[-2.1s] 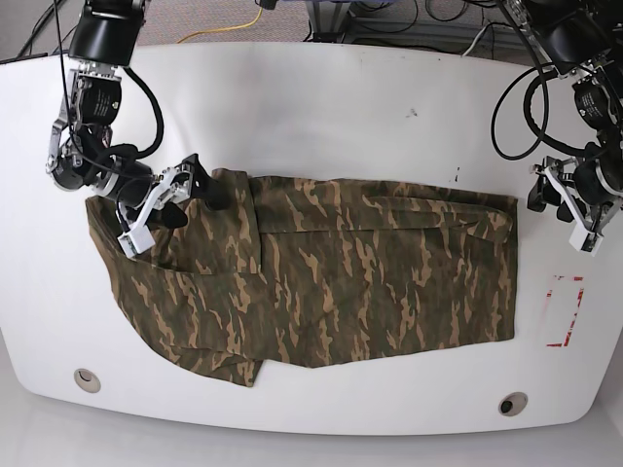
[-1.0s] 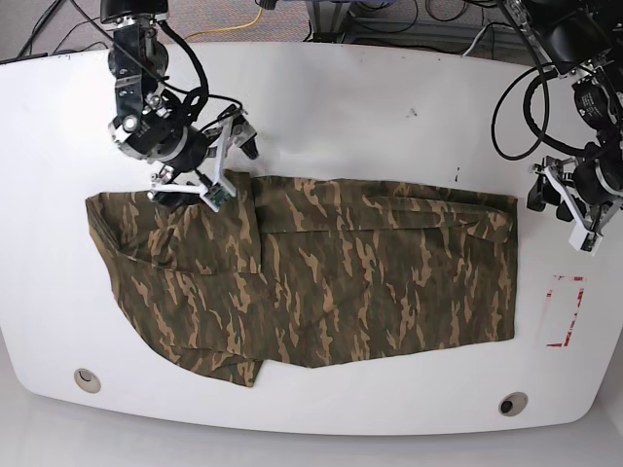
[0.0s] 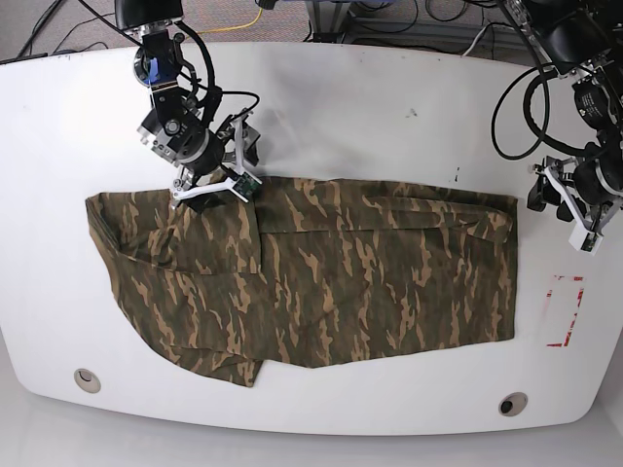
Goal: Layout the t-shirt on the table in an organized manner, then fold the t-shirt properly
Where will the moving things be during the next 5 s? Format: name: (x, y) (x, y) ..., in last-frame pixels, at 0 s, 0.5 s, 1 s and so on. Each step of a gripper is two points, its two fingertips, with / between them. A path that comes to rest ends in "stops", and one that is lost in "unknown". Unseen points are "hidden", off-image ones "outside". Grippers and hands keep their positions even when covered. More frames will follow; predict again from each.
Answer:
robot's left gripper: (555, 221)/(530, 212) (554, 217)/(530, 208) (555, 217)/(530, 208) (555, 214)/(530, 206) (554, 215)/(530, 206) (554, 214)/(530, 205) (554, 214)/(530, 205) (553, 206)/(528, 198) (555, 220)/(530, 209) (534, 223)/(509, 212) (516, 237)/(490, 220)
robot's right gripper: (250, 173)/(223, 205) (241, 189)/(214, 219) (232, 197)/(227, 203) (229, 226)/(228, 227) (234, 282)/(232, 283) (239, 308)/(238, 309) (246, 327)/(245, 328) (263, 322)/(217, 352) (188, 312)/(132, 336) (127, 253)/(72, 263) (104, 223)/(53, 227)

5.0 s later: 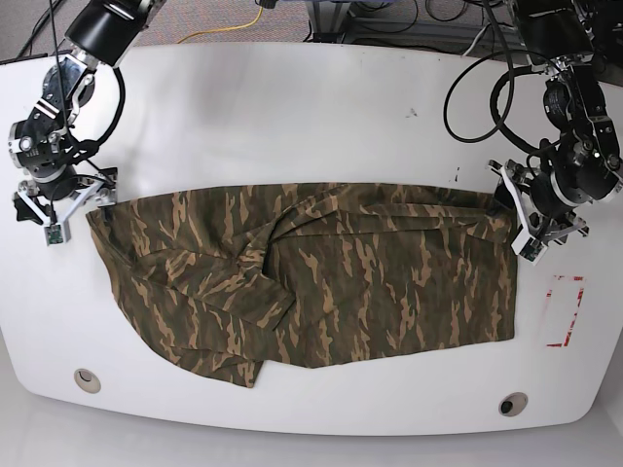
robot's left gripper: (516, 237)/(490, 220) (514, 243)/(488, 227) (513, 243)/(487, 227) (514, 243)/(488, 227) (532, 243)/(506, 229) (562, 222)/(537, 209) (545, 206)/(521, 197) (534, 214)/(499, 202) (520, 220)/(486, 212) (494, 217)/(486, 215) (493, 206)/(490, 205)
robot's right gripper: (104, 223)/(53, 227) (90, 239)/(48, 233) (107, 237)/(67, 231) (126, 233)/(92, 229) (120, 231)/(115, 231) stops

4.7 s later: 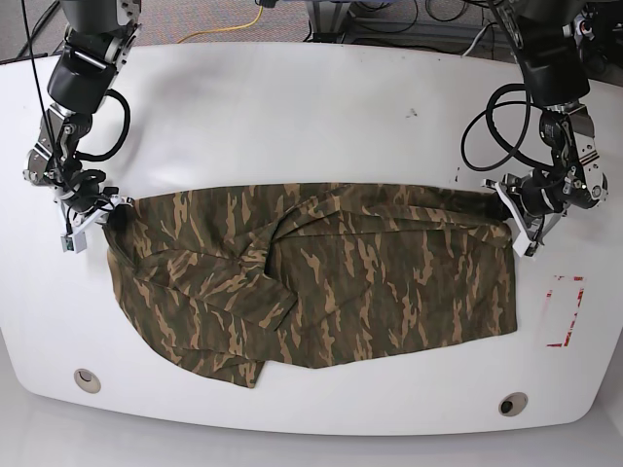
camouflage t-shirt: (304, 274) (304, 259) (296, 201) (290, 167) (290, 165) (288, 161) stops
robot's left gripper: (492, 215)/(489, 214) (495, 189)/(492, 188) (497, 152)/(494, 150) (498, 119)/(495, 117) (502, 114)/(495, 109) (526, 115)/(505, 99) (548, 156)/(526, 141) (521, 178)/(498, 168) (484, 192)/(461, 178) (488, 197)/(459, 187) (479, 184)/(452, 178)
robot's right gripper: (121, 232)/(117, 231) (114, 214)/(110, 214) (98, 141)/(93, 141) (84, 101)/(80, 101) (85, 99)/(80, 99) (84, 99)/(80, 99) (83, 101)/(79, 101) (89, 105)/(85, 105) (98, 109)/(93, 109) stops

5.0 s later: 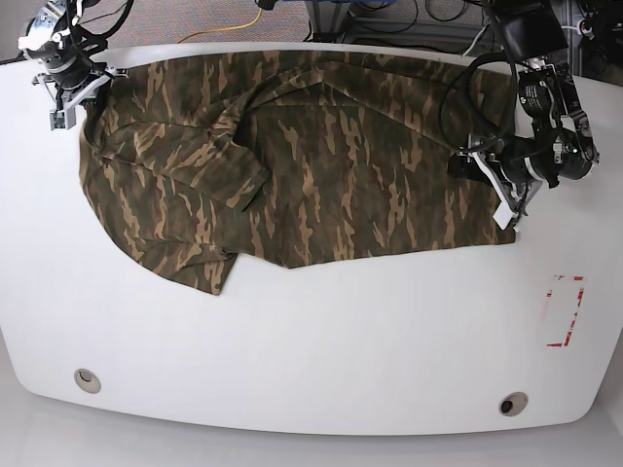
robot's left gripper: (479, 184)/(452, 178) (468, 174)/(441, 164) (466, 163)/(439, 154) (464, 155)/(457, 153) (474, 165)/(466, 161) (484, 177)/(458, 166) (508, 212)/(479, 196) (542, 242)/(512, 231) (537, 268)/(506, 258) (533, 273)/(501, 265) (536, 268)/(508, 266)
robot's right gripper: (100, 110)/(96, 110) (102, 109)/(98, 109) (102, 109)/(98, 109) (102, 109)/(98, 109) (102, 109)/(98, 108) (107, 109)/(88, 108) (82, 122)/(36, 119) (91, 196)/(38, 197) (115, 257)/(68, 260) (142, 272)/(101, 273) (158, 257)/(118, 259)

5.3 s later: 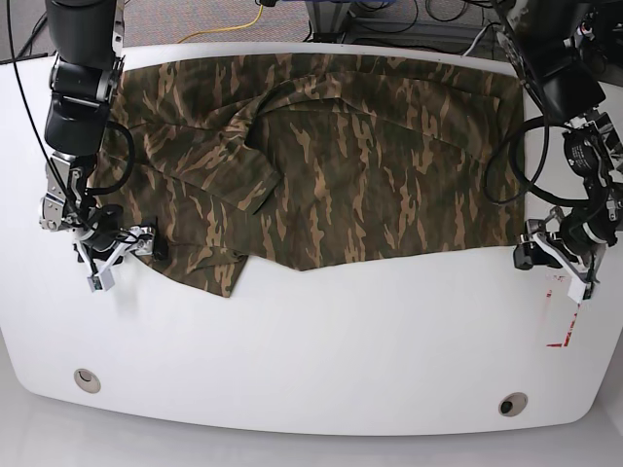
camouflage t-shirt: (297, 162) (297, 162) (297, 162) (297, 162) (297, 162) (297, 162) (297, 163) (297, 163) (293, 173) (289, 169) (286, 151)
robot's left gripper: (546, 270)/(520, 271) (558, 261)/(533, 263) (555, 259)/(530, 261) (549, 250)/(526, 254) (528, 243)/(505, 247) (519, 245)/(496, 249) (508, 243)/(505, 243) (509, 247)/(506, 248) (518, 260)/(515, 261) (532, 249)/(529, 249) (529, 210)/(525, 209)
robot's right gripper: (166, 259)/(126, 261) (167, 259)/(143, 260) (164, 256)/(158, 257) (162, 256)/(160, 256) (162, 256)/(160, 256) (161, 256)/(160, 256) (161, 256)/(160, 256) (150, 274)/(149, 274) (131, 270)/(129, 271) (99, 255)/(97, 256) (104, 193)/(103, 194)

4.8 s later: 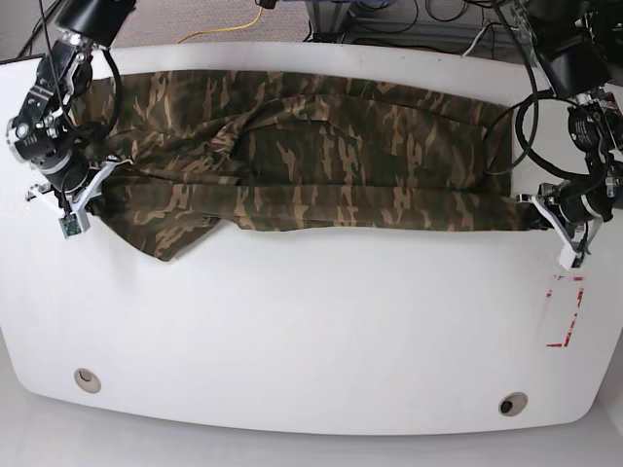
camouflage t-shirt: (287, 157) (283, 143) (281, 140) (281, 140) (281, 140) (281, 140) (281, 139) (282, 138) (284, 136) stops
robot's left gripper: (533, 230)/(529, 229) (529, 192)/(523, 190) (545, 178)/(523, 171) (563, 196)/(541, 188) (567, 221)/(544, 212) (567, 225)/(544, 216) (567, 225)/(544, 216) (559, 223)/(536, 215) (559, 223)/(536, 214) (552, 223)/(529, 213) (549, 222)/(527, 212)
robot's right gripper: (102, 214)/(100, 215) (116, 166)/(101, 169) (122, 157)/(69, 166) (142, 203)/(88, 215) (187, 218)/(139, 229) (212, 218)/(167, 230) (195, 219)/(194, 219) (192, 211)/(188, 212) (218, 155)/(216, 157) (222, 117)/(219, 120) (267, 54)/(238, 93)

